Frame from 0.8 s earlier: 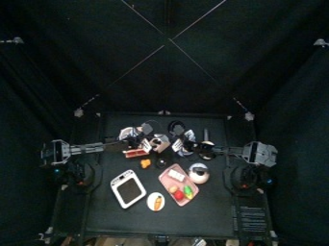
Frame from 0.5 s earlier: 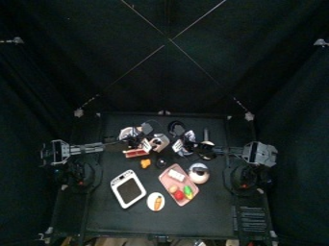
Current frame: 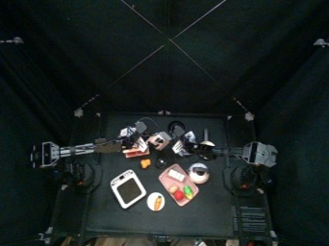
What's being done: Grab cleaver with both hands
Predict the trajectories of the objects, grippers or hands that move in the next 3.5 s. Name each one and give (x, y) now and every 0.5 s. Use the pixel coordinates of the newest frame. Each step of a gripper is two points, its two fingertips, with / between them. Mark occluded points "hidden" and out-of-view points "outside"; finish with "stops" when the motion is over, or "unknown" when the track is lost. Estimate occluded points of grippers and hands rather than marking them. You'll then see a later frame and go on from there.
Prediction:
cleaver with dark handle: (152, 141) (143, 145) (145, 156) (146, 166) (147, 172) (148, 173) (150, 173) (151, 171)
robot's left gripper: (150, 135)/(153, 139) (141, 140)/(144, 145) (138, 150)/(139, 155) (139, 160)/(139, 165) (138, 169)/(136, 175) (137, 168)/(136, 174) (136, 167)/(134, 172) (136, 165)/(134, 171)
robot's right gripper: (169, 142)/(176, 135) (168, 143)/(176, 135) (167, 145)/(175, 137) (167, 158)/(174, 149) (168, 177)/(176, 171) (164, 179)/(172, 171) (161, 184)/(164, 172) (159, 180)/(161, 172)

